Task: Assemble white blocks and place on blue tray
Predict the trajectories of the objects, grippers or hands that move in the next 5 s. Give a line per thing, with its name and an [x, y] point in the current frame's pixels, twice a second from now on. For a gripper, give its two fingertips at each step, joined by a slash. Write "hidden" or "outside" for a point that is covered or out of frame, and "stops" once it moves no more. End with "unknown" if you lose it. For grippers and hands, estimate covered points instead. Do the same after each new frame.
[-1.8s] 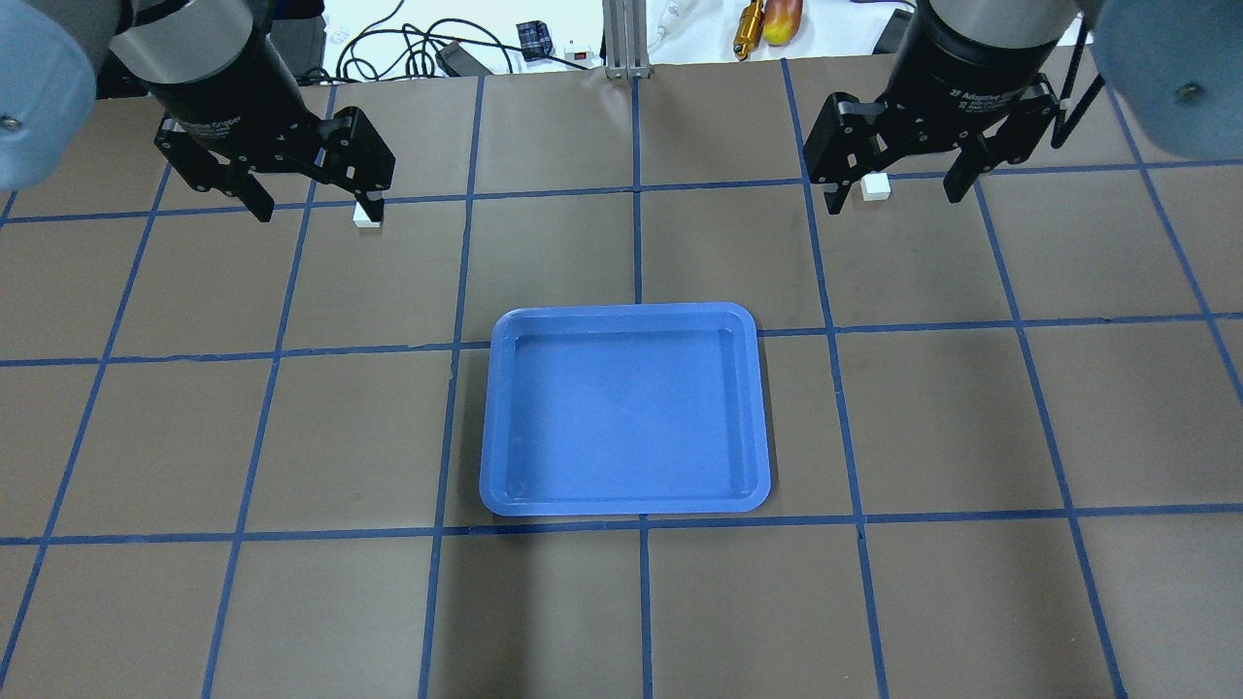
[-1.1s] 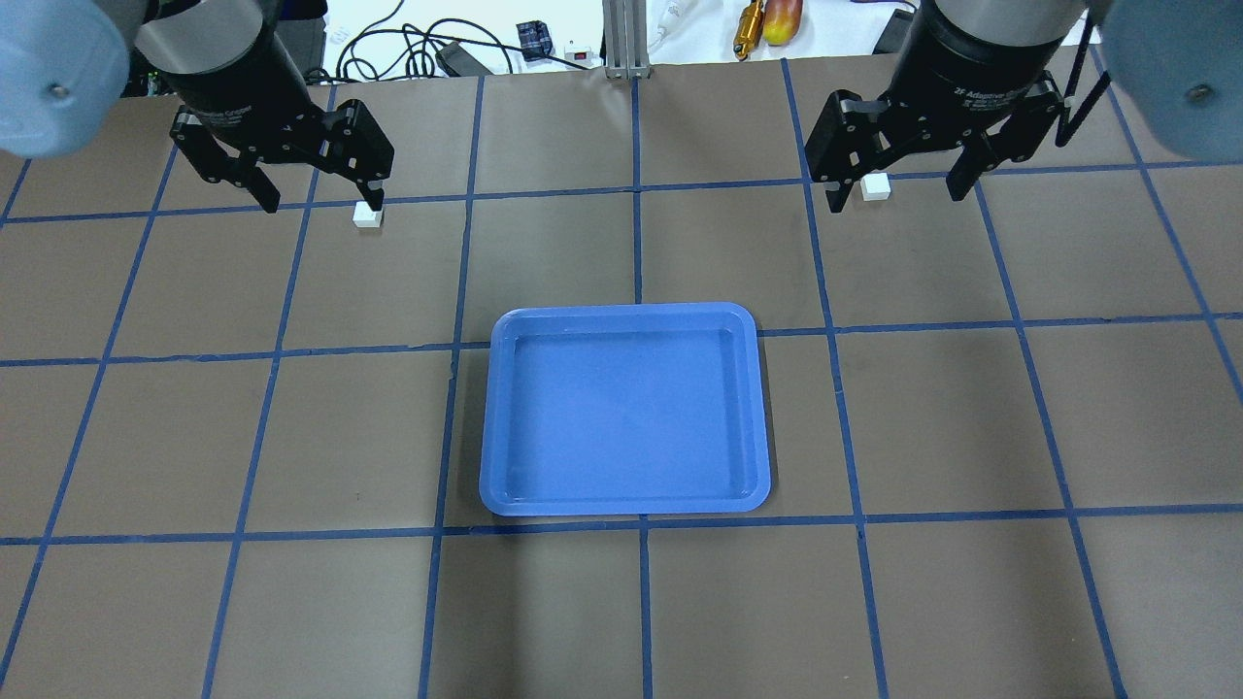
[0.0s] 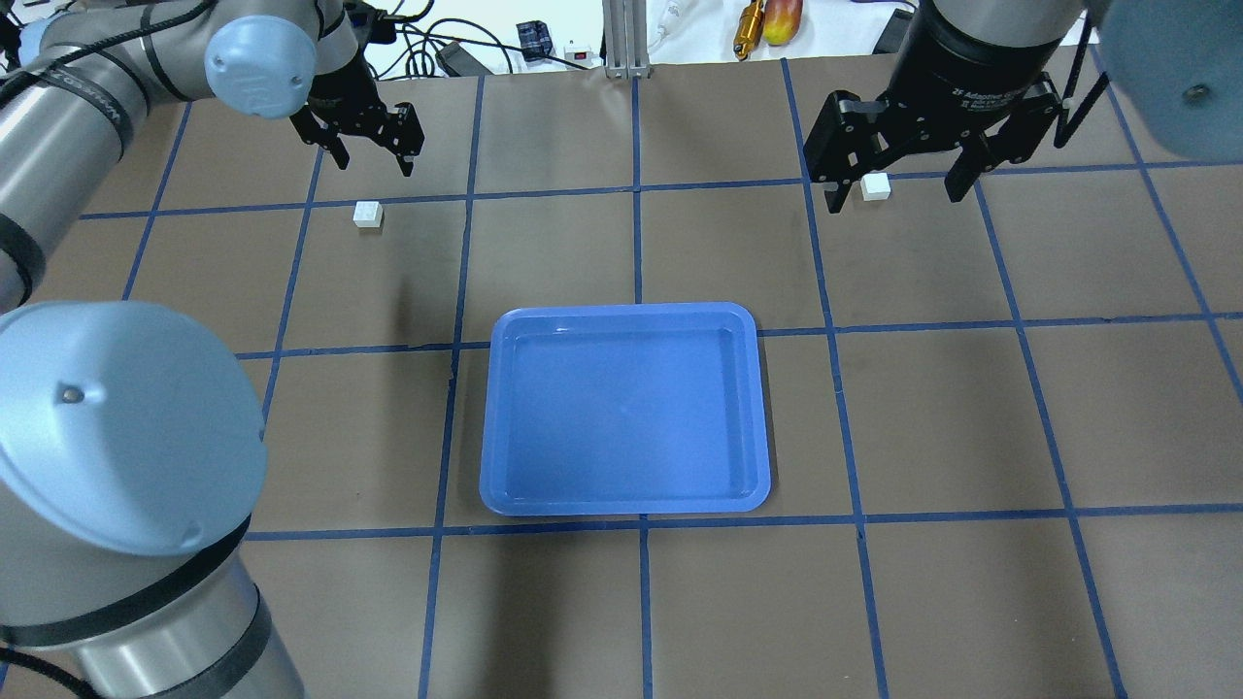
small white block: [367, 216] [367, 216] [367, 216] [367, 216] [372, 215] [390, 220] [459, 254] [542, 314] [599, 367] [615, 389] [615, 394]
robot's left gripper: [351, 178]/[406, 184] [342, 192]/[396, 197] [337, 204]/[388, 207] [345, 210]/[390, 213] [357, 217]/[384, 219] [379, 217]/[401, 217] [452, 257]/[477, 256] [549, 330]/[576, 327] [602, 388]/[629, 385] [607, 401]/[633, 399] [600, 399]/[646, 394]
robot's right gripper: [835, 204]/[944, 194] [860, 191]/[963, 181] [902, 216]/[976, 190] [915, 208]/[960, 176] [900, 188]/[922, 140] [869, 178]/[878, 128] [877, 186]/[881, 135] [888, 196]/[891, 146] [892, 208]/[888, 157] [889, 222]/[880, 172] [884, 218]/[877, 178]

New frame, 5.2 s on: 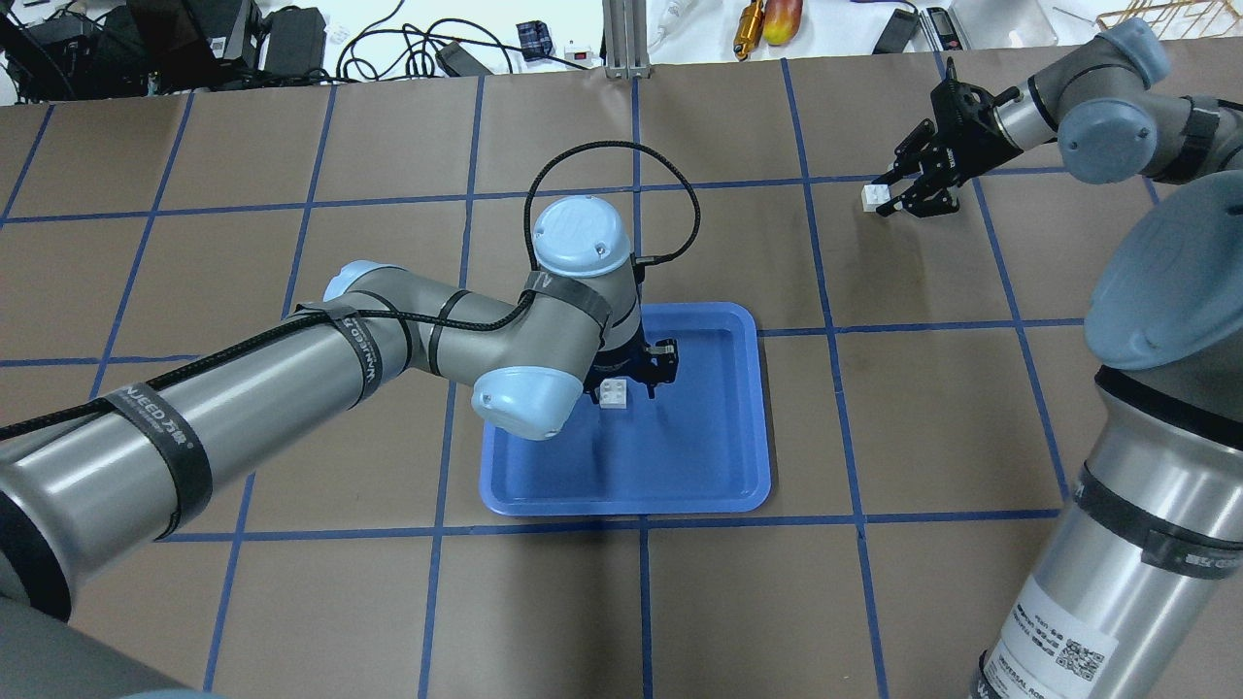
small white block: [876, 196] [870, 192] [826, 204] [748, 279] [691, 325] [666, 353] [643, 379] [641, 383] stops
robot's left gripper: [600, 397]/[649, 391] [572, 365]/[629, 357] [557, 373]/[589, 368] [588, 382]/[589, 382] [593, 389]/[594, 389] stops
robot's right gripper: [880, 212]/[875, 186] [875, 202]/[871, 182] [816, 228]/[809, 207] [762, 297]/[755, 274] [689, 343]/[684, 318] [652, 381]/[649, 355] [646, 392]/[644, 368] [644, 398]/[643, 373] [643, 400]/[642, 374] [647, 414]/[647, 363] [671, 388]/[682, 329]

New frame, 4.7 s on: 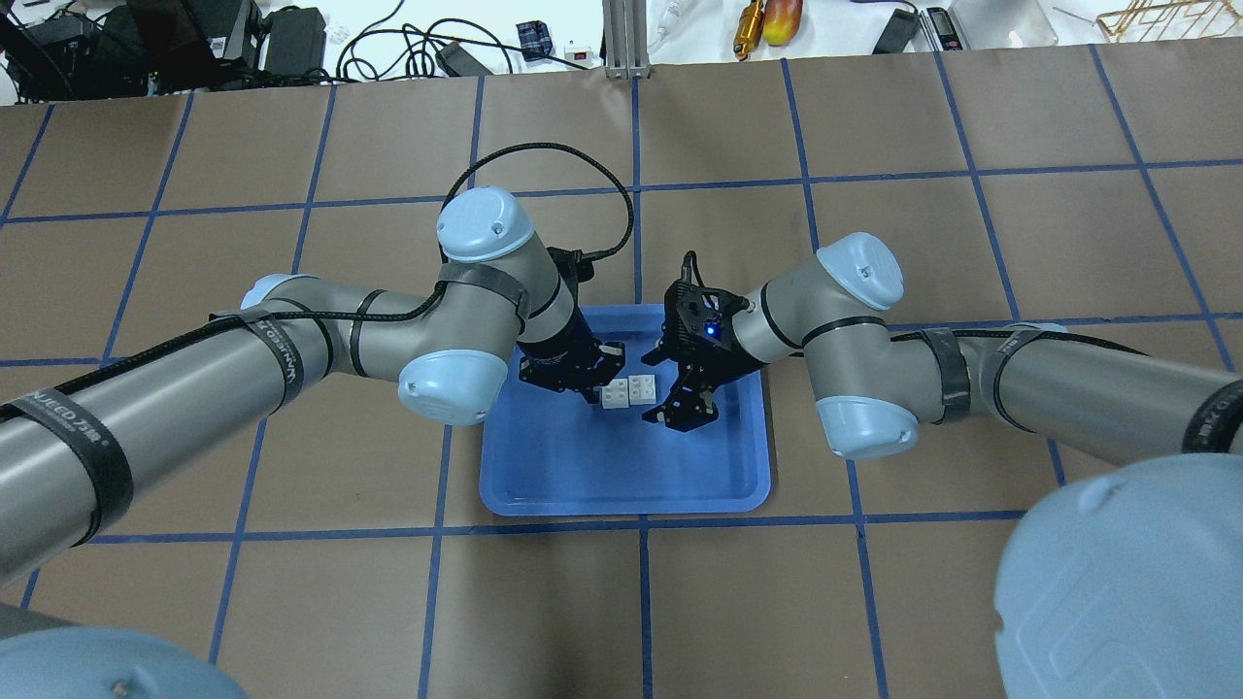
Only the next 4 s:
robot's left gripper: [595, 397]/[596, 397] [596, 399]/[596, 399] [602, 400]/[602, 400] [601, 389]/[602, 388] [566, 322]/[574, 320] [445, 249]/[493, 247] [380, 205]/[462, 199] [327, 212]/[421, 209] [301, 188]/[400, 188]
robot's right gripper: [654, 411]/[657, 349] [682, 374]/[697, 316] [734, 331]/[761, 274] [781, 285]/[834, 227] [842, 261]/[940, 227] [842, 219]/[955, 217] [841, 195]/[954, 201] stops

